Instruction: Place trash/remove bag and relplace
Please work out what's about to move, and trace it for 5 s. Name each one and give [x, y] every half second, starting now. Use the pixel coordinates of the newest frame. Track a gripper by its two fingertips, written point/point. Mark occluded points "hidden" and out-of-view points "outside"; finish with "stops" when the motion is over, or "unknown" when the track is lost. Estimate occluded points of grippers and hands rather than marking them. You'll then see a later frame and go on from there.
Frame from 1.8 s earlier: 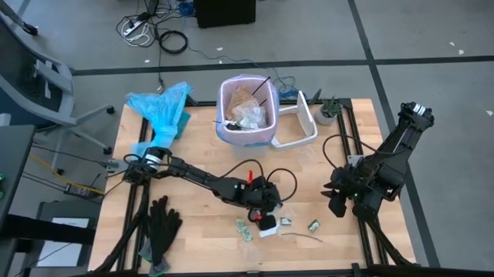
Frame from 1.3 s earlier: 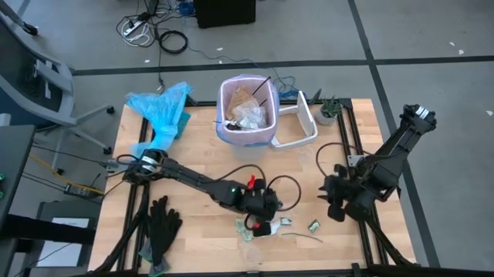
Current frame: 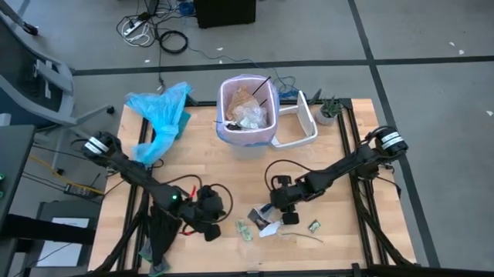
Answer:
dark blue and white wrapper: [266, 210] [265, 210] [265, 211] [265, 211] [264, 211] hidden hidden hidden [250, 99] [250, 98] [245, 113]
robot's left gripper: [226, 214]/[226, 215] [218, 214]/[218, 215] [214, 210]/[214, 211] [214, 211]/[214, 212] [215, 213]/[215, 213] [217, 209]/[217, 210] [220, 205]/[220, 206] [227, 208]/[227, 209] [230, 190]/[230, 191] [230, 181]/[230, 183] [230, 180]/[230, 183]
robot's right gripper: [276, 208]/[276, 202] [272, 208]/[272, 207] [275, 199]/[275, 199] [273, 203]/[272, 198] [270, 217]/[265, 202] [269, 217]/[266, 206] [266, 203]/[266, 203] [251, 175]/[251, 175] [243, 112]/[243, 112] [244, 101]/[247, 96] [247, 104]/[252, 93]

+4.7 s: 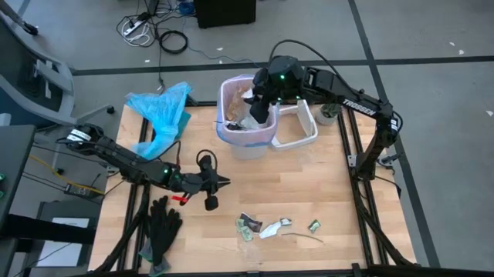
dark blue and white wrapper: [249, 98] [244, 117] [245, 119] [245, 119] [245, 119] [245, 119] [245, 119] [245, 119] [245, 119] [245, 119] hidden
robot's left gripper: [230, 180]/[231, 183] [228, 180]/[229, 183] [229, 188]/[228, 193] [235, 184]/[234, 196] [237, 209]/[233, 220] [248, 224]/[243, 234] [244, 224]/[240, 233] [248, 231]/[248, 231] [262, 217]/[262, 217] [263, 160]/[263, 161] [250, 105]/[250, 107]
robot's right gripper: [244, 101]/[248, 93] [262, 110]/[268, 100] [301, 146]/[306, 138] [310, 183]/[314, 174] [320, 222]/[325, 215] [319, 244]/[324, 237] [319, 244]/[323, 237] [317, 241]/[321, 234] [317, 232]/[321, 226] [310, 228]/[314, 224] [303, 220]/[308, 217]

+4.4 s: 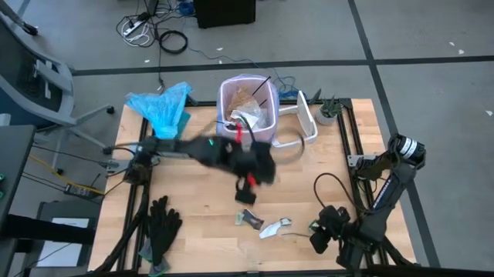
pale green wrapper: [239, 219] [239, 219] [239, 219] [239, 219] [239, 219] [239, 219] [239, 219] [239, 219] [243, 219] [252, 221] [262, 202]
robot's left gripper: [267, 177]/[267, 177] [251, 108]/[251, 109] [248, 110]/[248, 115] [250, 150]/[249, 156] [250, 206]/[249, 211] [233, 207]/[233, 211] [238, 204]/[236, 215] [239, 209]/[234, 220] [244, 213]/[239, 224] [251, 222]/[251, 223] [264, 200]/[264, 200]
robot's right gripper: [312, 228]/[316, 223] [304, 222]/[309, 218] [302, 219]/[307, 215] [304, 221]/[309, 217] [306, 229]/[310, 224] [308, 231]/[312, 226] [302, 229]/[307, 225] [300, 229]/[305, 225] [301, 230]/[305, 226] [305, 235]/[308, 230] [310, 240]/[313, 234]

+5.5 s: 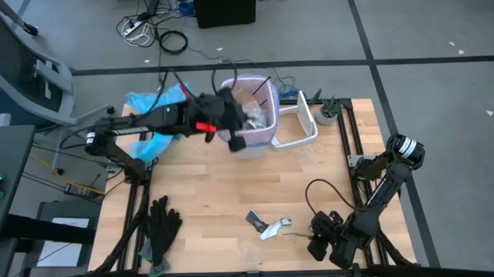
robot's left gripper: [254, 117]/[254, 117] [243, 100]/[246, 107] [253, 144]/[252, 152] [252, 175]/[250, 183] [253, 200]/[250, 207] [255, 206]/[253, 213] [254, 210]/[252, 216] [253, 209]/[251, 216] [254, 207]/[252, 213] [250, 222]/[249, 223] [254, 218]/[254, 219]
robot's right gripper: [309, 238]/[312, 233] [304, 232]/[308, 227] [300, 228]/[305, 224] [301, 229]/[305, 225] [302, 233]/[306, 228] stops

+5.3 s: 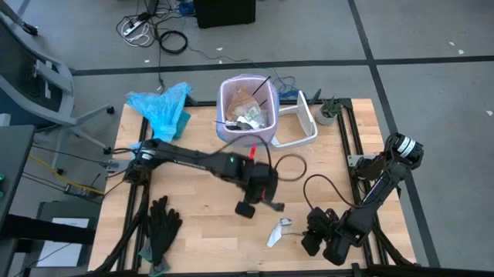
dark grey wrapper: [272, 205] [267, 139] [259, 122] [255, 115] stops
robot's left gripper: [263, 196]/[263, 196] [253, 136]/[253, 136] [242, 101]/[242, 104] [254, 128]/[253, 134] [267, 188]/[267, 189] [269, 235]/[269, 235] [264, 250]/[264, 250] [246, 235]/[246, 235] [226, 203]/[226, 203] [224, 202]/[224, 202] [228, 203]/[228, 203]
robot's right gripper: [304, 234]/[307, 229] [300, 230]/[304, 226] [296, 223]/[301, 219] [298, 221]/[302, 217] [306, 230]/[308, 224] [307, 244]/[306, 237] [297, 250]/[296, 242] [289, 239]/[288, 231] [284, 231]/[284, 216] [287, 233]/[284, 214] [287, 242]/[282, 224]

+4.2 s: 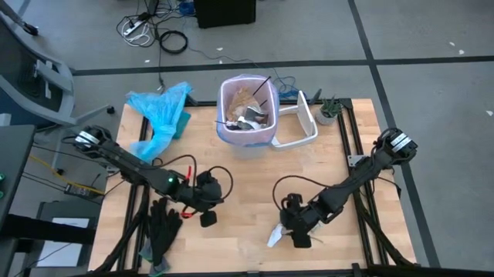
white paper scrap: [275, 235] [274, 240] [273, 246] [273, 251] [274, 255] stops
thin grey wire piece: [303, 235] [304, 235] [305, 235] [308, 235] [318, 236] stops
robot's right gripper: [286, 235]/[284, 217] [287, 235]/[283, 216] [285, 245]/[279, 228] [283, 241]/[283, 240] [287, 221]/[287, 221] [253, 170]/[253, 169] [246, 106]/[247, 103] [249, 105]/[256, 95] [287, 142]/[292, 131] [311, 198]/[316, 186] [314, 238]/[316, 225]

